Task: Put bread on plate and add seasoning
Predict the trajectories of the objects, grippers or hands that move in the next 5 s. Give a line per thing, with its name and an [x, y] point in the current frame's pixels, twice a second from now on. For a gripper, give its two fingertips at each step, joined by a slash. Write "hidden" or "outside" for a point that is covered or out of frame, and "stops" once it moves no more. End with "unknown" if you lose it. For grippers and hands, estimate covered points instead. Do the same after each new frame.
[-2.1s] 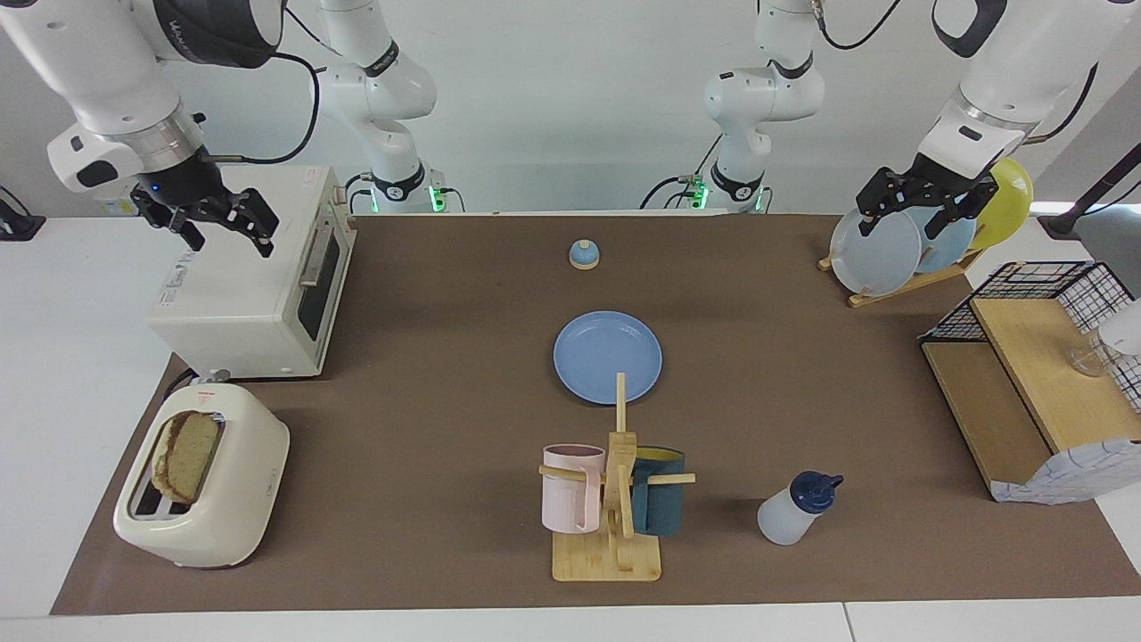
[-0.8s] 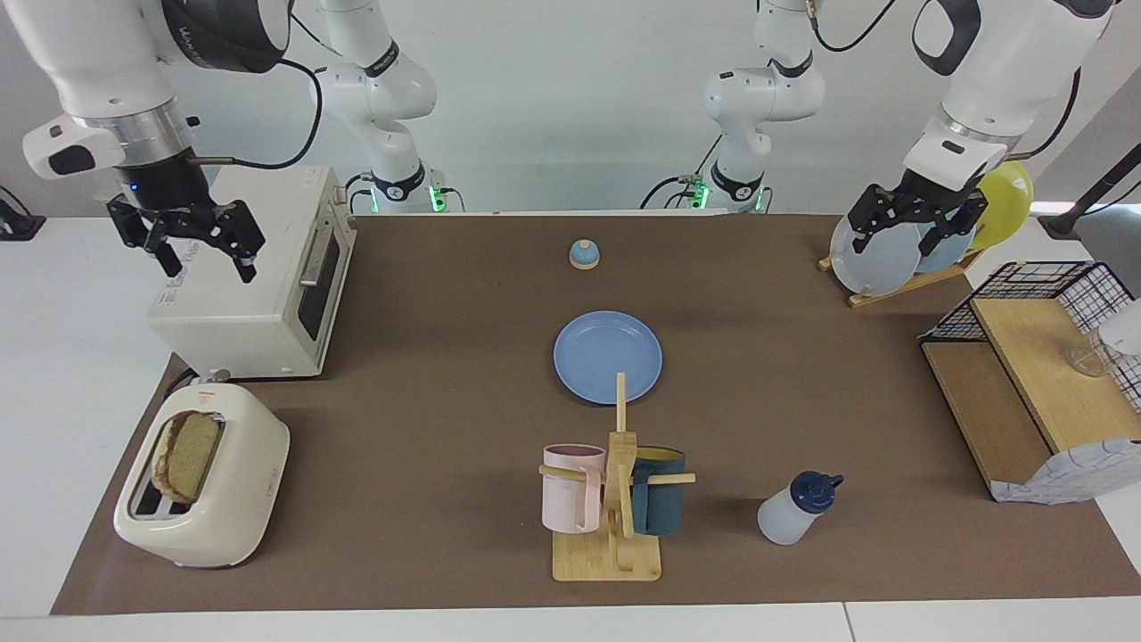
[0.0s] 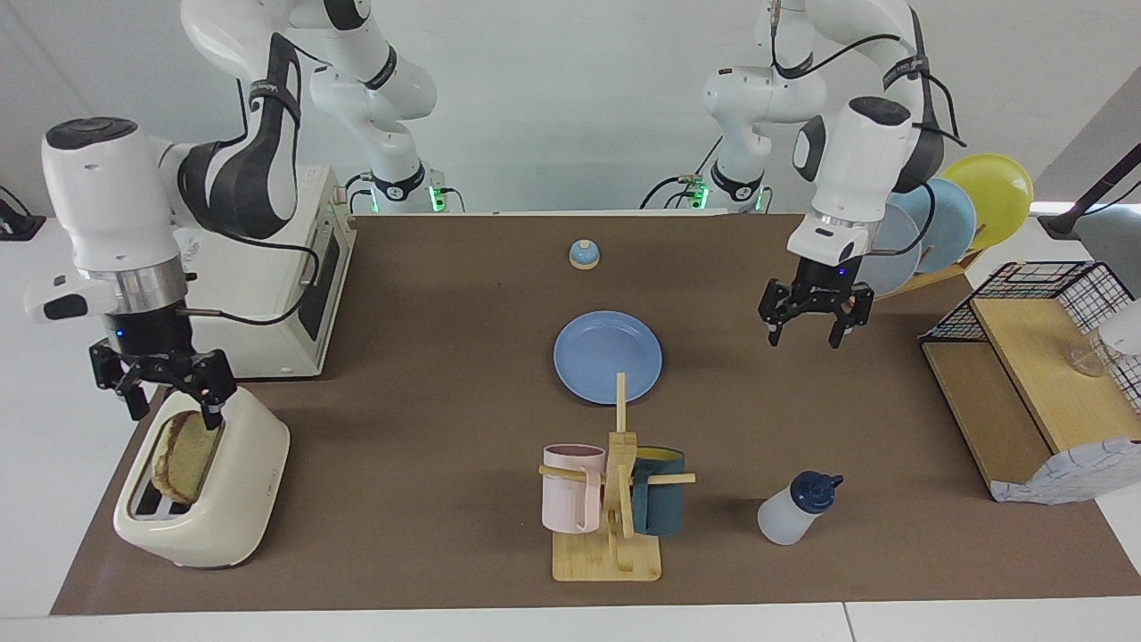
slice of bread: [185, 458] [185, 458] [178, 457] [258, 404] [412, 358] [547, 348] [614, 344] [629, 345] [616, 350] [607, 353] [605, 355]
seasoning bottle with blue cap: [795, 508] [795, 508] [795, 508] [795, 508] [795, 508] [795, 508] [795, 508] [795, 508] [797, 509] [805, 504] [824, 486]
robot's left gripper: [779, 342]/[835, 343] [752, 404]/[806, 407] [752, 441]/[805, 440] [750, 478]/[803, 471] [767, 502]/[822, 493] [771, 506]/[825, 496] [774, 512]/[828, 501] [771, 516]/[825, 506] [782, 521]/[812, 515] [792, 522]/[816, 517] [809, 499]/[835, 495]
robot's right gripper: [144, 416]/[214, 425] [152, 436]/[195, 440] [173, 434]/[180, 434] [215, 362]/[222, 361] [424, 325]/[430, 324] [549, 323]/[554, 323] [609, 322]/[613, 321] [627, 327]/[631, 326] [612, 331]/[616, 331] [586, 340]/[590, 340] [580, 340]/[592, 340]

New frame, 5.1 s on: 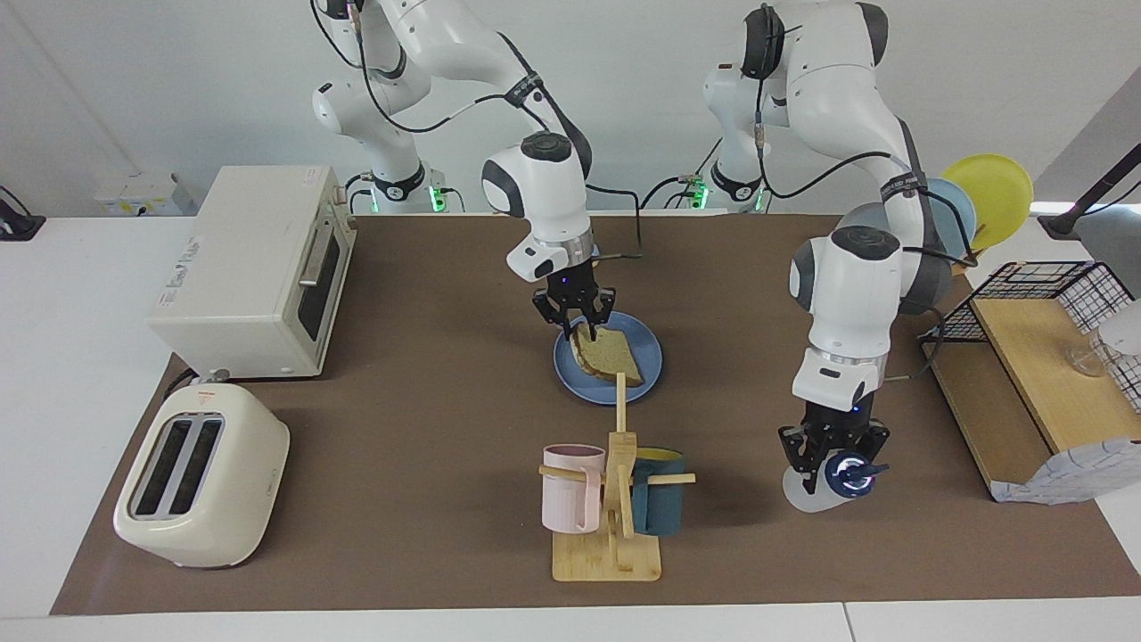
seasoning bottle with blue cap: [829, 481] [820, 400] [781, 299] [730, 245] [707, 234] stops
robot's left gripper: [814, 489]/[841, 486] [804, 404]/[834, 409] [787, 289]/[812, 303] [713, 237]/[728, 255] [700, 235]/[711, 252] stops
robot's right gripper: [572, 339]/[594, 339] [547, 322]/[598, 324] [549, 314]/[603, 313] [558, 291]/[611, 286] [601, 216]/[654, 204] [653, 210]/[694, 198] [663, 207]/[697, 197] [664, 201]/[689, 194] [666, 201]/[685, 196] [672, 201]/[679, 199] [669, 204]/[676, 203]

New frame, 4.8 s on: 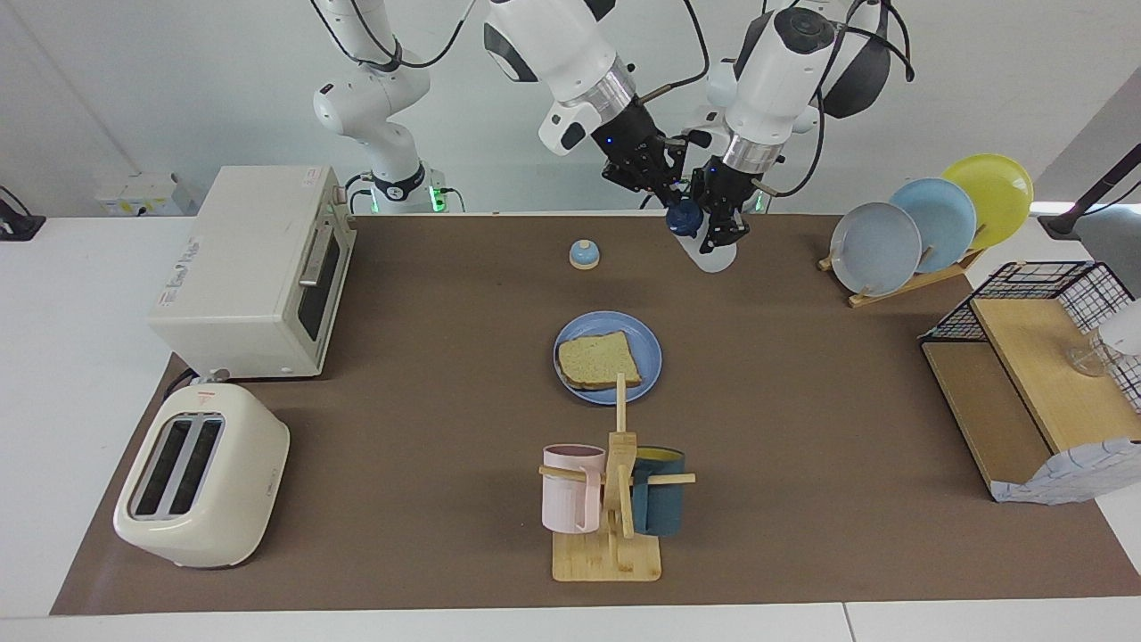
seasoning bottle with blue cap: [701, 234] [699, 234] [699, 232] [699, 231] [694, 229] [706, 233] [711, 248] [696, 282] [688, 300] [686, 313] [678, 330]
robot's left gripper: [695, 234]/[706, 251] [694, 232]/[705, 250] [694, 232]/[705, 249] [692, 229]/[701, 246] [688, 227]/[698, 245] [702, 232]/[712, 249] [711, 245]/[723, 259] [698, 279]/[707, 294] [683, 311]/[688, 325] [694, 309]/[696, 323] [697, 333]/[693, 346]
robot's right gripper: [671, 203]/[678, 201] [670, 202]/[677, 201] [671, 201]/[678, 200] [674, 205]/[679, 204] [659, 208]/[685, 203] [559, 254]/[609, 246] [391, 276]/[448, 277] [277, 261]/[340, 268] [246, 256]/[311, 261] [240, 250]/[306, 255] [228, 250]/[293, 255]

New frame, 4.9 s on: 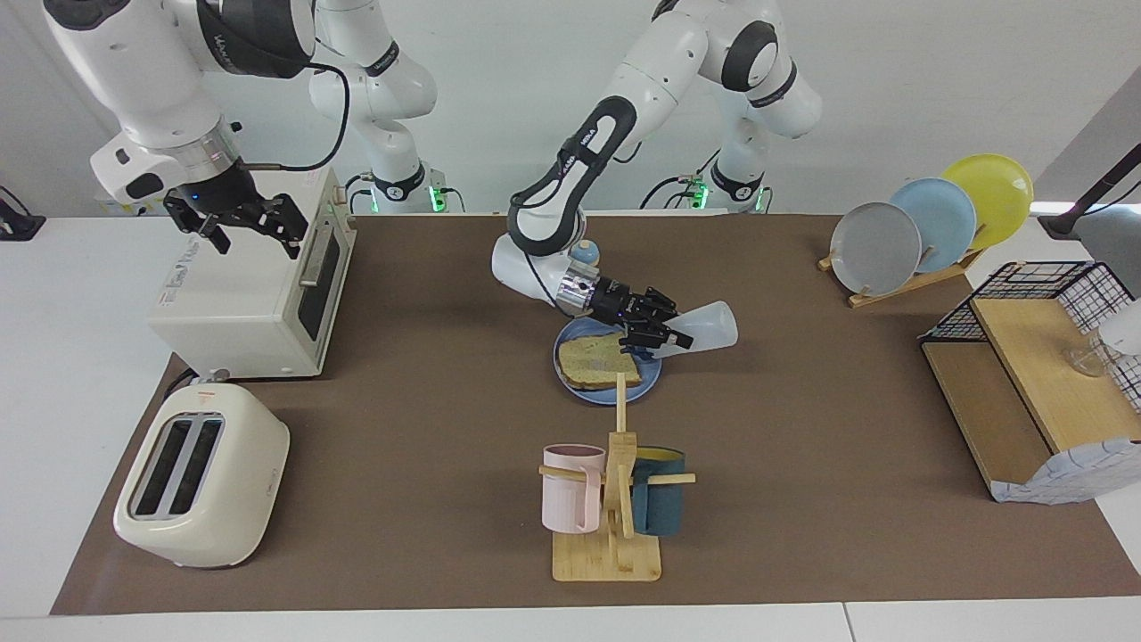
seasoning bottle with blue cap: [683, 332] [655, 325] [657, 328] [651, 329] [649, 328] [668, 330] [705, 328] [739, 347] [772, 414] [772, 466] [767, 487]
robot's left gripper: [696, 331]/[693, 344] [670, 326]/[663, 338] [686, 335]/[681, 348] [696, 344]/[692, 357] [650, 321]/[643, 333] [691, 336]/[687, 350] [700, 314]/[708, 324] [734, 355]/[759, 360] [761, 431]/[790, 433] [758, 474]/[785, 476] [757, 493]/[783, 495]

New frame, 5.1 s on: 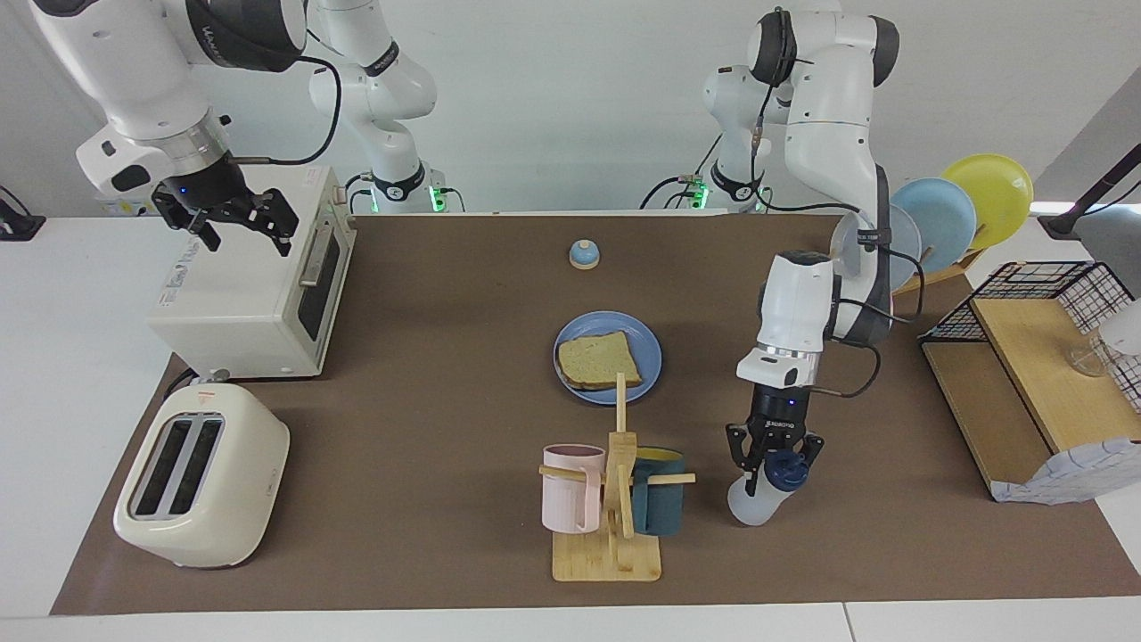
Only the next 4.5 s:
robot's left gripper: [756, 494]/[781, 496] [753, 497]/[778, 500] [752, 497]/[778, 500] [738, 488]/[795, 494] [756, 471]/[812, 474] [763, 416]/[821, 414] [794, 343]/[857, 338] [856, 258]/[924, 255] [851, 227]/[914, 227] [855, 233]/[915, 234]

